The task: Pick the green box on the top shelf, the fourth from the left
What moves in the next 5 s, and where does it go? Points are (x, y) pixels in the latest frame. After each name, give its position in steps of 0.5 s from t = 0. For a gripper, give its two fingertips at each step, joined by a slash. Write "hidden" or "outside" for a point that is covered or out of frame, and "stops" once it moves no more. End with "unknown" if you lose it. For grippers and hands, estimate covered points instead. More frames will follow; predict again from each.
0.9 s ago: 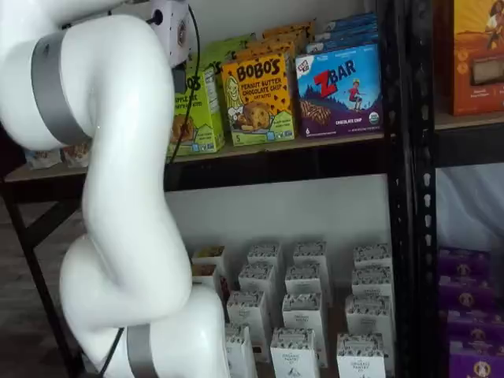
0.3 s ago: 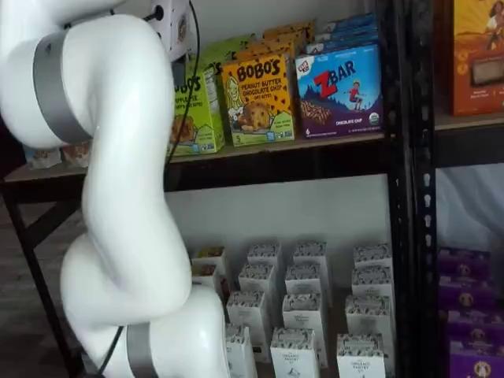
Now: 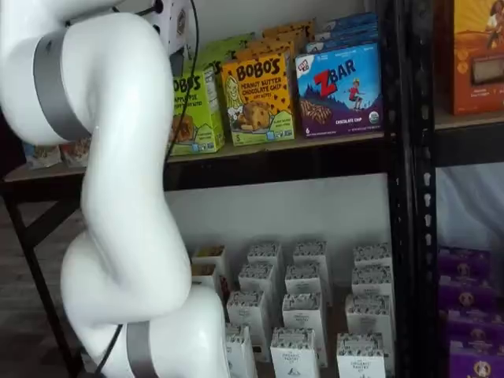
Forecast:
robot gripper: (160, 90)/(179, 76) (165, 83)/(182, 67) (174, 81)/(189, 63) (182, 80)/(196, 62) (188, 85)/(201, 66) (190, 91)/(201, 71) (190, 97)/(200, 77) (190, 101)/(199, 82) (191, 104)/(199, 86) (191, 104)/(197, 91) (191, 104)/(196, 95)

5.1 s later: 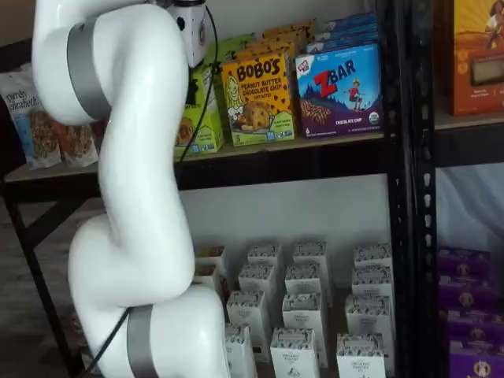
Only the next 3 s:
green Bobo's apple pie box: (192, 112) (191, 110) (190, 108) (184, 106) (176, 107) (172, 113) (171, 117)
robot gripper: (191, 104)/(196, 95) (191, 102)/(196, 93) (189, 100)/(194, 91) (181, 96)/(187, 88) (173, 95)/(180, 87) (168, 100)/(175, 92) (165, 104)/(173, 96)

